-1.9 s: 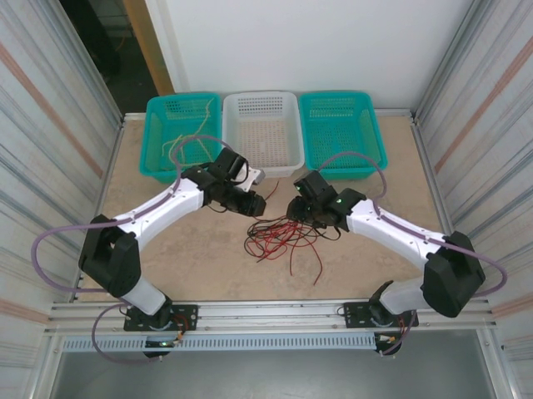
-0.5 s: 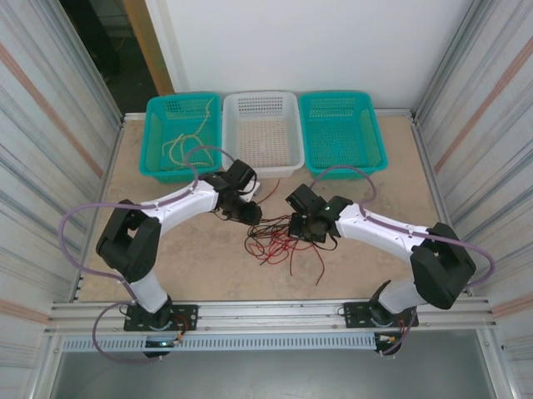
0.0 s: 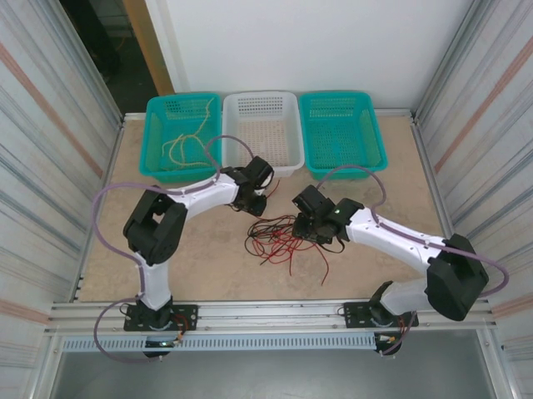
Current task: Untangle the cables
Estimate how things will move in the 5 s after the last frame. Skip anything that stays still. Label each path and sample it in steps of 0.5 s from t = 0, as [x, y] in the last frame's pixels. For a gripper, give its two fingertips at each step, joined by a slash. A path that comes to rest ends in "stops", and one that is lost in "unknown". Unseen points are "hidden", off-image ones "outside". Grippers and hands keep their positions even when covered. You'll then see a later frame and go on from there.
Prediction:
short red cable: [271, 209] [271, 209] [271, 208] [275, 200] [284, 185] [289, 179] [291, 172] [290, 157] [277, 117] [264, 88] [270, 124]
robot's left gripper: [252, 207]/[259, 210] [253, 207]/[259, 210] [255, 208]/[255, 208] [261, 195]/[262, 195] [273, 176]/[273, 177] [280, 179]/[280, 180] [284, 179]/[289, 182] [291, 175]/[292, 175] [276, 129]/[276, 129] [260, 85]/[261, 85] [252, 111]/[266, 109]
robot's right gripper: [298, 231]/[309, 234] [303, 222]/[314, 225] [305, 218]/[317, 221] [303, 207]/[317, 210] [293, 171]/[310, 178] [287, 158]/[287, 158] [286, 141]/[286, 141] [286, 136]/[295, 140] [299, 172]/[316, 179] [311, 193]/[329, 201] [318, 201]/[338, 209]

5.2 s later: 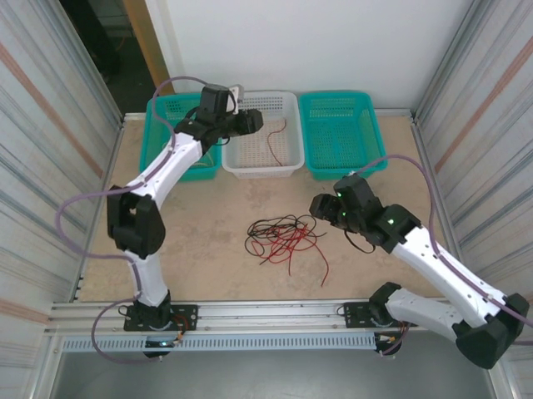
long red cable: [305, 249] [305, 249] [305, 249] [306, 250] [307, 250] [308, 249] [306, 241] [300, 218] [303, 197] [304, 162] [276, 147]
robot's left gripper: [248, 122]/[261, 120] [256, 186]/[265, 187] [270, 210]/[278, 211] [271, 215]/[280, 217] [273, 216]/[281, 217] [273, 217]/[281, 218] [273, 215]/[281, 217] [284, 186]/[294, 194] [297, 178]/[297, 178] [295, 145]/[296, 146] [278, 109]/[279, 109]
robot's right gripper: [316, 206]/[335, 213] [305, 219]/[314, 222] [302, 230]/[309, 232] [305, 232]/[305, 232] [303, 210]/[318, 216] [304, 224]/[311, 226] [306, 222]/[306, 223] [308, 192]/[309, 192] [307, 183]/[308, 183] [305, 185]/[315, 185] [320, 197]/[326, 199]

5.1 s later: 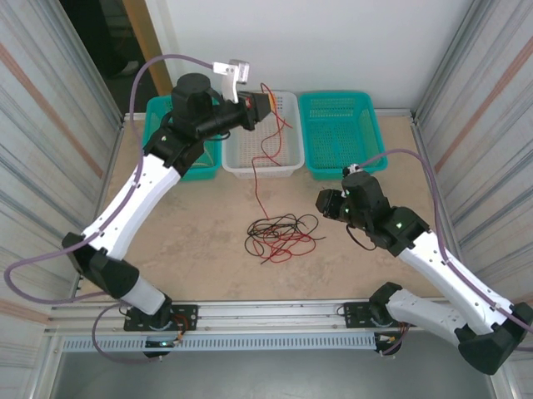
long red cable: [269, 145] [269, 83] [269, 107] [268, 132] [268, 151] stops
robot's left gripper: [273, 98]/[273, 98] [255, 69]/[256, 69] [244, 115]/[262, 114] [236, 133]/[250, 135] [236, 214]/[247, 214] [250, 227]/[258, 229] [249, 227]/[255, 229] [251, 229]/[251, 229] [251, 225]/[251, 225] [252, 217]/[252, 217] [251, 211]/[253, 212]
robot's right gripper: [320, 197]/[327, 199] [322, 200]/[328, 202] [317, 204]/[330, 208] [298, 214]/[312, 216] [297, 213]/[309, 216] [298, 212]/[309, 215] [298, 212]/[309, 215] [301, 211]/[313, 215] [312, 223]/[323, 227] [312, 227]/[315, 228] [310, 223]/[318, 226]

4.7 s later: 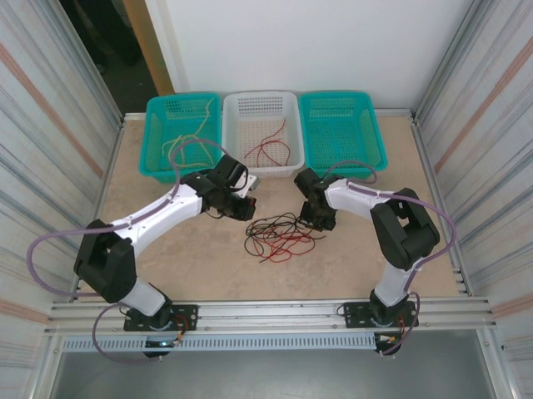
black cable: [293, 225] [293, 225] [288, 218] [281, 209] [282, 203] [282, 198] [280, 193] [277, 186] [276, 178] [278, 177] [291, 162]
black cable: [268, 232] [268, 232] [264, 231] [260, 229] [259, 228] [259, 227] [259, 225] [258, 223] [257, 223] [256, 221] [257, 217]
robot's left gripper: [252, 214]/[252, 214] [251, 211]/[253, 212] [252, 208]/[257, 210] [266, 184]/[276, 189] [280, 174]/[287, 179] [281, 174]/[287, 179] [286, 170]/[286, 170] [277, 156]/[277, 156] [273, 147]/[273, 147] [275, 150]/[275, 150] [277, 179]/[283, 181]
robot's right gripper: [313, 227]/[314, 227] [311, 223]/[319, 226] [314, 222]/[314, 223] [297, 193]/[298, 193] [294, 186]/[295, 186] [296, 184]/[297, 184] [295, 182]/[295, 182] [281, 186]/[301, 184] [277, 183]/[288, 182] [278, 178]/[278, 178] [297, 162]/[298, 162]

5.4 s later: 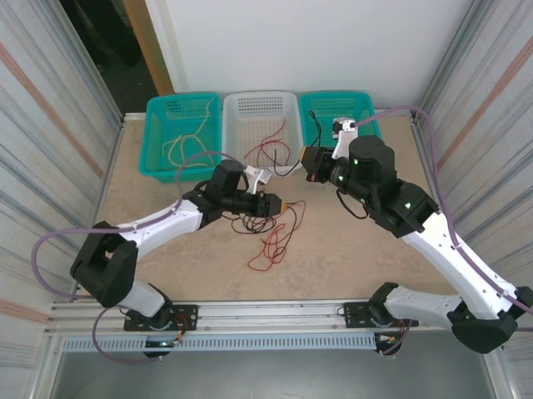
black cable: [303, 147] [331, 128] [352, 115] [345, 149] stops
black cable: [257, 214] [259, 214] [259, 214] [259, 214] [259, 214] [259, 214] [259, 214] [256, 213] [260, 203] [269, 186] [269, 157]
robot's left gripper: [280, 209]/[285, 209] [272, 209]/[280, 210] [262, 201]/[272, 204] [258, 202]/[268, 205] [252, 208]/[262, 212] [232, 220]/[245, 221] [233, 219]/[244, 218] [240, 220]/[240, 220] [254, 194]/[254, 194] [262, 170]/[262, 170] [251, 122]/[252, 123]
robot's right gripper: [304, 149]/[305, 149] [341, 121]/[342, 121] [356, 112]/[360, 114] [347, 123]/[360, 130] [315, 184]/[331, 188] [306, 205]/[321, 209] [300, 200]/[315, 204] [300, 200]/[315, 204] [292, 198]/[309, 202] [273, 190]/[290, 195] [276, 207]/[292, 212]

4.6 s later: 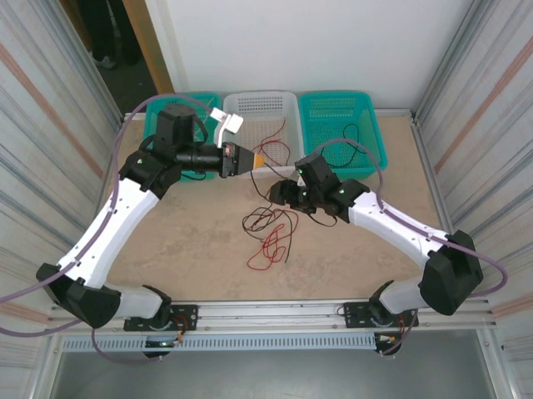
black cable: [271, 183] [268, 153] [266, 133] [272, 106] [277, 108] [304, 110] [326, 131] [332, 155] stops
black cable: [267, 223] [265, 220] [257, 223] stops
robot's left gripper: [262, 161]/[263, 161] [248, 114]/[248, 114] [250, 104]/[250, 104] [263, 79]/[263, 79] [266, 82]/[266, 82] [307, 68]/[307, 68] [318, 120]/[334, 112] [268, 128]/[292, 134] [235, 205]/[246, 203] [232, 210]/[239, 209] [224, 213]/[237, 213]
robot's right gripper: [273, 195]/[289, 200] [273, 210]/[288, 215] [273, 204]/[287, 208] [308, 201]/[324, 208] [322, 202]/[338, 210] [337, 206]/[353, 215] [346, 207]/[361, 217] [320, 208]/[337, 215] [279, 210]/[294, 214] stops

